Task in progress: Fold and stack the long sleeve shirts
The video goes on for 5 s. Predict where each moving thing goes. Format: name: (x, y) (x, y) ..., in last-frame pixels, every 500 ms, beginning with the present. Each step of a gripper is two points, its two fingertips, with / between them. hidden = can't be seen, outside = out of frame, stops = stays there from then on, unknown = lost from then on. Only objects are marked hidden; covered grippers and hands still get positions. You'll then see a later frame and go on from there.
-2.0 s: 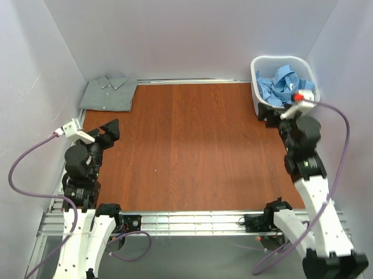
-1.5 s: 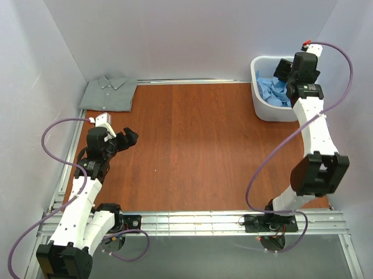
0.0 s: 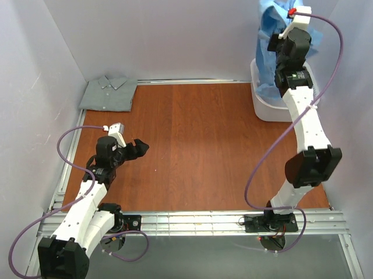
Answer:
light blue long sleeve shirt: (283, 49) (232, 84) (202, 133) (196, 156) (196, 156) (196, 156) (180, 118) (166, 97) (165, 132) (166, 141) (166, 141)
left gripper: (138, 139)/(149, 147) (130, 132)/(146, 137) (135, 131)/(150, 139) (145, 128)/(156, 140) (149, 123)/(156, 137) (149, 122)/(152, 137) (111, 87)/(115, 94) (85, 78)/(91, 79) (106, 132)/(115, 134) (127, 126)/(140, 136) (141, 128)/(149, 142)
right gripper: (272, 38)/(276, 36) (241, 65)/(245, 63) (221, 107)/(225, 101) (213, 134)/(217, 123) (206, 134)/(209, 124) (199, 127)/(199, 120) (208, 84)/(211, 80) (217, 73)/(221, 69) (223, 139)/(229, 132) (234, 138)/(237, 127) (239, 144)/(241, 130)

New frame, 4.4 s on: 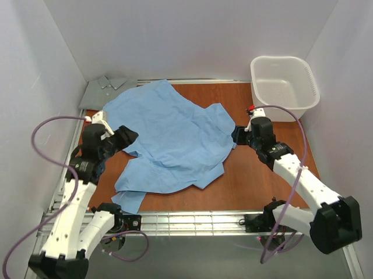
left gripper: (124, 126)/(138, 135) (142, 126)/(150, 140) (137, 136)/(146, 149) (133, 142)/(143, 155) (130, 142)/(140, 155) (131, 140)/(141, 154) (134, 144)/(143, 158) (134, 142)/(144, 156) (134, 142)/(144, 156) (133, 141)/(143, 155) (129, 134)/(139, 148)
right gripper: (232, 137)/(236, 126) (240, 144)/(242, 130) (234, 145)/(236, 132) (231, 144)/(233, 130) (232, 138)/(233, 125) (231, 135)/(231, 123) (227, 133)/(226, 122) (232, 117)/(231, 112) (229, 89)/(229, 85) (222, 84)/(221, 78) (198, 164)/(191, 152)

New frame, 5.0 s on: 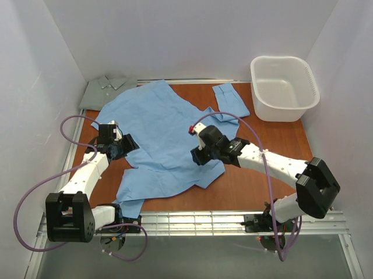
light blue long sleeve shirt: (169, 140) (175, 140) (198, 142) (198, 142) (198, 141) (198, 140) (198, 137) (198, 136) (198, 137) (196, 142) (196, 145)
right gripper: (198, 164)/(191, 152) (214, 166)/(209, 153) (237, 150)/(235, 138) (198, 182)/(187, 174) (190, 197)/(181, 192) (193, 191)/(188, 188) (203, 187)/(197, 184) (199, 198)/(192, 195) (188, 206)/(180, 204) (171, 194)/(164, 192) (184, 191)/(173, 184)

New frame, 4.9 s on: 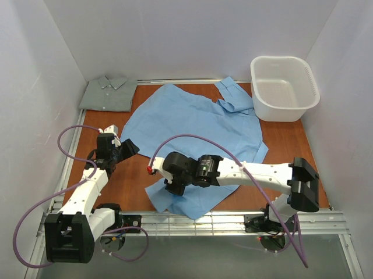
left gripper: (129, 138)/(139, 151) (134, 122)/(143, 135) (143, 117)/(150, 130) (139, 138)/(149, 151) (131, 138)/(142, 151) (130, 113)/(136, 126) (135, 111)/(139, 121) (140, 115)/(144, 123) (144, 117)/(148, 124) (139, 114)/(142, 119) (137, 107)/(141, 115)
right gripper: (179, 195)/(167, 189) (206, 173)/(199, 161) (226, 164)/(225, 148) (233, 157)/(234, 142) (234, 144)/(236, 129) (224, 147)/(230, 133) (224, 155)/(228, 140) (226, 162)/(229, 147) (228, 167)/(229, 152) stops

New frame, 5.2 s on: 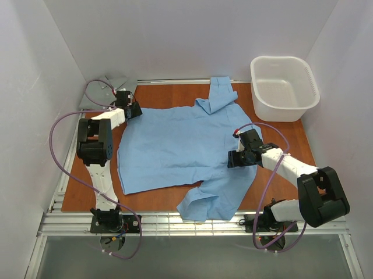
left gripper: (138, 103)/(142, 114) (144, 107)/(147, 114) (145, 111)/(149, 115) (130, 116)/(136, 125) (126, 127)/(132, 138) (128, 125)/(134, 136) (129, 113)/(136, 125) (136, 107)/(140, 116) (148, 113)/(151, 117) (152, 110)/(155, 113) (146, 117)/(151, 123)
right gripper: (228, 167)/(228, 152) (228, 167)/(228, 151) (227, 167)/(228, 151) (227, 166)/(228, 150) (226, 165)/(227, 149) (230, 163)/(232, 148) (237, 160)/(241, 145) (229, 162)/(233, 147) (227, 163)/(230, 148) stops

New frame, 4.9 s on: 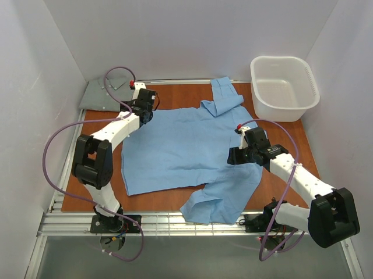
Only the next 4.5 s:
light blue long sleeve shirt: (196, 152) (196, 152) (195, 146) (195, 144) (195, 144) (195, 144) (195, 144) (196, 143) (196, 140) (196, 137)
left gripper: (146, 114)/(150, 118) (146, 127)/(152, 141) (137, 123)/(142, 134) (125, 121)/(134, 134) (124, 185)/(138, 168) (127, 183)/(137, 172) (130, 181)/(136, 175) (128, 173)/(131, 171) (127, 163)/(129, 161) (128, 157)/(131, 154)
right gripper: (227, 163)/(230, 148) (226, 162)/(227, 146) (228, 157)/(229, 141) (236, 143)/(240, 128) (249, 156)/(256, 142) (250, 163)/(255, 153) (250, 170)/(255, 164) (252, 171)/(255, 167) (254, 160)/(256, 158) (252, 153)/(254, 150)

